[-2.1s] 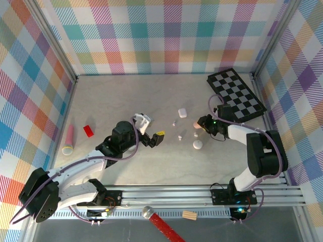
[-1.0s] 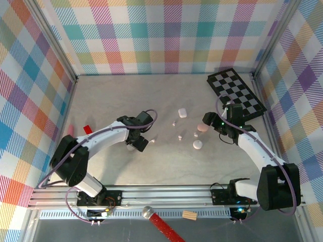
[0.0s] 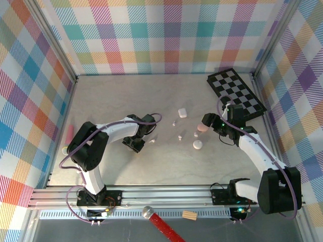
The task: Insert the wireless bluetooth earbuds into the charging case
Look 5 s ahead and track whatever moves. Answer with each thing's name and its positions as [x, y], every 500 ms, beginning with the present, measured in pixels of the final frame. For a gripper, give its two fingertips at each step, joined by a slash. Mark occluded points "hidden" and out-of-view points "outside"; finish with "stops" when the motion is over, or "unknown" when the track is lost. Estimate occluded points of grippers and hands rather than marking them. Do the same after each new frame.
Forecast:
white oval charging case: hidden hidden [158, 128] [160, 128] [161, 129] [164, 125] [167, 116] [169, 110] stops
robot's left gripper: [128, 145]/[134, 149] [137, 136]/[143, 140] [155, 129]/[159, 134] [161, 131]/[165, 137] [161, 131]/[165, 137] [159, 127]/[166, 137] [157, 115]/[168, 130] [163, 106]/[171, 121] [169, 104]/[174, 117] [170, 105]/[174, 116] [171, 105]/[174, 114]
robot's right gripper: [204, 120]/[213, 125] [201, 122]/[209, 128] [183, 129]/[190, 133] [165, 128]/[172, 131] [162, 131]/[167, 132] [165, 129]/[167, 130] [174, 115]/[174, 116] [174, 109]/[174, 111] stops

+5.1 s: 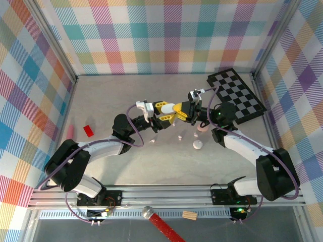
white oval charging case: [169, 109] [169, 109] [169, 109] [169, 111] [170, 120] [170, 120] [169, 120] [169, 118] [168, 116] [158, 112] [157, 112]
robot's left gripper: [171, 105]/[174, 114] [171, 105]/[174, 114] [172, 107]/[174, 113] [171, 109]/[174, 116] [172, 119]/[173, 125] [172, 120]/[173, 126] [172, 120]/[173, 127] [172, 121]/[173, 127] [171, 118]/[172, 124] [161, 114]/[163, 120] [160, 114]/[162, 120]
robot's right gripper: [174, 108]/[173, 110] [174, 108]/[173, 110] [174, 107]/[174, 110] [181, 111]/[182, 115] [173, 134]/[179, 125] [174, 128]/[182, 119] [174, 123]/[182, 115] [173, 117]/[182, 110] [177, 117]/[187, 109] [184, 123]/[195, 122] [177, 133]/[186, 134]

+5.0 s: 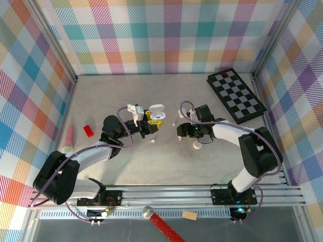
white oval charging case: [157, 112] [157, 112] [157, 112] [157, 112] [146, 107] [128, 99] [118, 96] [118, 96] [120, 97] [130, 101] [152, 110]
white earbud: [180, 138] [179, 138] [178, 139] [175, 140] [173, 141] hidden hidden hidden hidden hidden hidden
robot's left gripper: [160, 114]/[162, 120] [160, 114]/[162, 120] [160, 114]/[162, 120] [160, 114]/[162, 120] [153, 110]/[156, 115] [131, 100]/[135, 103] [120, 97]/[125, 100] [121, 98]/[126, 100] [122, 98]/[126, 101] [134, 103]/[138, 107] [158, 113]/[161, 118]
robot's right gripper: [177, 133]/[186, 134] [173, 134]/[181, 135] [174, 135]/[180, 136] [174, 136]/[178, 137] [174, 136]/[180, 136] [169, 136]/[175, 134] [169, 139]/[174, 136] [172, 140]/[176, 138] [173, 140]/[175, 139] [178, 136]/[181, 135] [186, 125]/[188, 126]

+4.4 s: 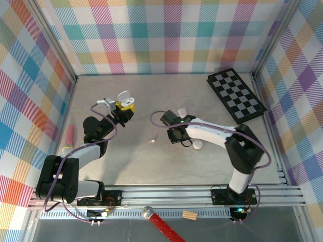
white oval charging case: [126, 99] [147, 108] [167, 117] [175, 122] [180, 122] [180, 121] [180, 120] [172, 118] [169, 120] stops
robot's left gripper: [130, 101]/[134, 104] [155, 112]/[158, 117] [169, 119]/[171, 124] [176, 123]/[179, 128] [184, 122]/[186, 129] [184, 122]/[187, 128] [184, 121]/[187, 127] [172, 120]/[176, 125] [169, 122]/[172, 128] stops
robot's right gripper: [176, 137]/[179, 136] [184, 126]/[187, 127] [183, 121]/[184, 122] [180, 119]/[182, 120] [180, 120]/[182, 122] [180, 121]/[182, 123] [182, 120]/[186, 123] [195, 123]/[202, 125] [193, 136]/[200, 140] [191, 136]/[197, 139] [190, 131]/[196, 134]

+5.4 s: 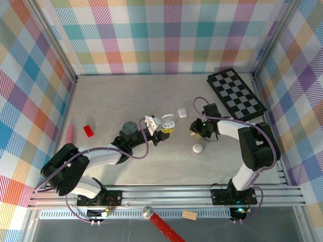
white earbud: [193, 134] [192, 134] [192, 135] [192, 134] hidden hidden hidden hidden hidden hidden [168, 124]
robot's right gripper: [191, 129]/[195, 132] [191, 131]/[194, 132] [192, 132]/[194, 133] [194, 132]/[196, 133] [188, 125]/[190, 124] [179, 120]/[182, 119] [175, 120]/[177, 118] [174, 121]/[177, 119] [173, 122]/[175, 121] [171, 123]/[176, 120] [174, 116]/[182, 113]

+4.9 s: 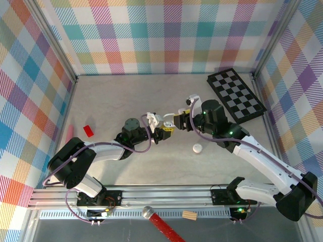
white oval charging case: [169, 121] [169, 124] [167, 123] [166, 120] [166, 119] [166, 118] [183, 123] [188, 136] [190, 139] [190, 139] hidden
round white case: [197, 148] [197, 148] [197, 148] [197, 148] [197, 148] [197, 148] [197, 148] [197, 148] [197, 148] [197, 148] [191, 148]
robot's left gripper: [171, 122]/[174, 128] [171, 124]/[173, 130] [168, 121]/[171, 127] [168, 118]/[171, 123] [168, 117]/[171, 122] [167, 115]/[172, 123] [160, 115]/[170, 130] [158, 116]/[168, 131] [158, 117]/[168, 132] [157, 118]/[168, 132] [154, 116]/[165, 129]
robot's right gripper: [173, 117]/[182, 113] [168, 112]/[176, 111] [173, 117]/[182, 117] [174, 111]/[178, 117] [166, 114]/[168, 121] [166, 115]/[167, 118] [184, 119]/[187, 121] [187, 134]/[190, 136] [189, 134]/[199, 139] [193, 143]/[206, 144] [182, 146]/[194, 145]

